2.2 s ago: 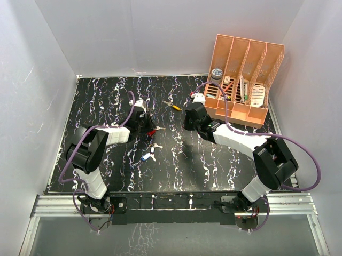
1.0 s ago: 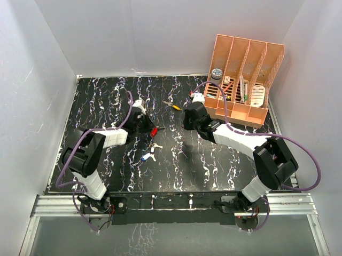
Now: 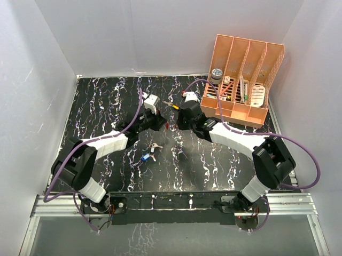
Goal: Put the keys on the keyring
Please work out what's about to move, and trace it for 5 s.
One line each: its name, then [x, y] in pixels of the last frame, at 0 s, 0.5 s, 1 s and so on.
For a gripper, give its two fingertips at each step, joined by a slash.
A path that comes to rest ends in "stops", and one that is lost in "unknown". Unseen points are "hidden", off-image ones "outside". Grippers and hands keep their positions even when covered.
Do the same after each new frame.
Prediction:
key with red tag: [167, 125] [169, 125] [171, 126] [172, 126] [171, 125] [171, 125] [172, 125] [173, 126] [177, 127] [181, 124] [179, 126]
thin metal keyring: [176, 126] [175, 125] [175, 124] [175, 123] [175, 123] [174, 123] [174, 123] [175, 123] [177, 122] stops
robot's left gripper: [166, 119]/[167, 120] [168, 120]/[169, 121] [171, 120]/[171, 121] [172, 122]/[173, 122] [171, 120]/[171, 121] [170, 120]/[171, 120] [172, 121]/[173, 122] [173, 122]/[174, 123] [172, 122]/[176, 127] [162, 116]/[171, 123] [154, 130]/[162, 131]
robot's right gripper: [178, 122]/[179, 122] [177, 121]/[178, 121] [176, 120]/[177, 120] [175, 120]/[177, 120] [175, 120]/[177, 120] [175, 120]/[176, 120] [175, 119]/[176, 119] [175, 119]/[177, 119] [176, 118]/[177, 118] [179, 114]/[180, 114] [179, 118]/[180, 117]

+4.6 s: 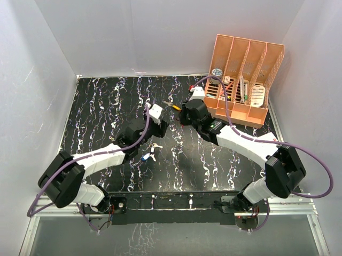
key with red tag: [181, 124] [179, 126] [180, 127] [184, 126] [189, 123] [191, 122] [192, 122] stops
thin metal keyring: [178, 119] [178, 122] [179, 122] [184, 121] [189, 117] [191, 117] [192, 116] stops
robot's left gripper: [160, 117]/[169, 122] [153, 132]/[161, 133] [144, 134]/[158, 132] [161, 118]/[175, 113] [170, 111]/[180, 106] [175, 110]/[182, 105] [176, 110]/[181, 107] [176, 110]/[178, 109] [175, 111]/[176, 110] [165, 111]/[175, 108] [169, 102]/[183, 102]
robot's right gripper: [179, 114]/[180, 114] [179, 118]/[180, 118] [179, 118]/[180, 118] [187, 115]/[188, 115] [191, 112]/[192, 112] [193, 112]/[194, 112] [195, 112]/[196, 112] stops

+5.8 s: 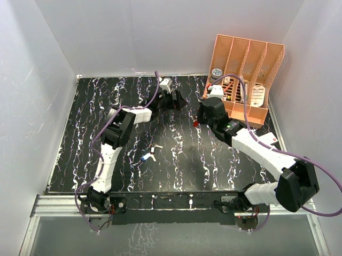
robot's left gripper: [175, 102]/[187, 103] [174, 104]/[187, 105] [164, 115]/[177, 114] [154, 106]/[168, 104] [148, 111]/[161, 110] [148, 117]/[159, 116] [150, 122]/[160, 121] [151, 122]/[160, 123] [154, 122]/[161, 122] [156, 124]/[161, 124] [155, 125]/[159, 125]

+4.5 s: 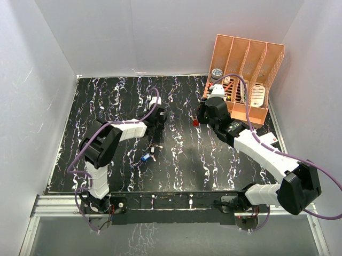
robot's left gripper: [156, 124]/[161, 124] [155, 125]/[159, 125] [152, 126]/[154, 126] [148, 124]/[156, 124] [148, 121]/[157, 121] [150, 122]/[157, 123] [154, 119]/[157, 120] [152, 119]/[159, 121] [154, 119]/[158, 120] stops

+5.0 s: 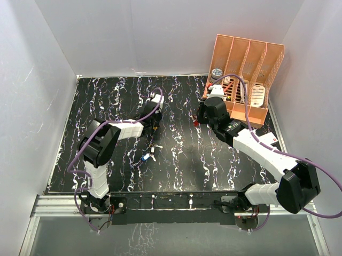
key with red tag: [196, 122] [195, 122] [194, 122] [192, 123] [190, 123] [189, 123] [189, 123] [192, 122] [194, 121] [199, 123] [203, 140]
key with yellow tag: [156, 125] hidden hidden [173, 113] [180, 117] [183, 119] [185, 123] [188, 139] [191, 153] stops
thin metal keyring: [195, 116] [195, 116] [194, 116] [192, 115] [190, 115] [189, 116] [189, 116] [191, 116] [194, 116] [199, 117] [203, 134]
robot's left gripper: [155, 119]/[156, 119] [154, 116]/[155, 116] [160, 109]/[161, 109] [172, 107]/[172, 108] [182, 113]/[182, 114] [184, 117]/[185, 117] [186, 116]/[186, 117] [187, 116]/[187, 117] [177, 122]/[179, 124] [186, 142]/[190, 145] [180, 146]/[184, 148]
robot's right gripper: [197, 112]/[198, 112] [197, 112]/[198, 112] [197, 112]/[198, 112] [194, 113]/[195, 113] [191, 114]/[192, 114] [190, 114]/[191, 114] [189, 114]/[190, 114] [189, 114]/[190, 114] [195, 113]/[196, 113] [202, 113]/[203, 113] [204, 129]/[205, 129]

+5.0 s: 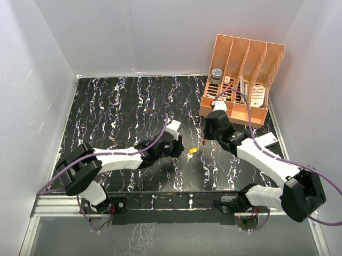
key with red tag: [204, 141] [196, 154] [195, 157] [196, 157] [197, 157] [196, 157] [195, 157] [193, 156] [191, 154] [190, 153] [189, 153]
thin metal keyring: [203, 135] [197, 149] hidden hidden hidden hidden hidden hidden hidden hidden hidden
robot's left gripper: [179, 146]/[184, 148] [168, 136]/[175, 138] [166, 138]/[173, 139] [165, 139]/[172, 140] [164, 138]/[170, 140] [162, 139]/[168, 140] [161, 138]/[168, 140] [160, 139]/[167, 140] stops
robot's right gripper: [204, 130]/[205, 130] [198, 146]/[199, 145] [195, 148]/[196, 147] [196, 150]/[197, 150] [195, 150]/[195, 150] [192, 148]/[193, 148] [190, 148]/[191, 148] [189, 146]/[190, 146] [188, 144]/[188, 144] [187, 141]/[188, 141] [187, 140]/[188, 140]

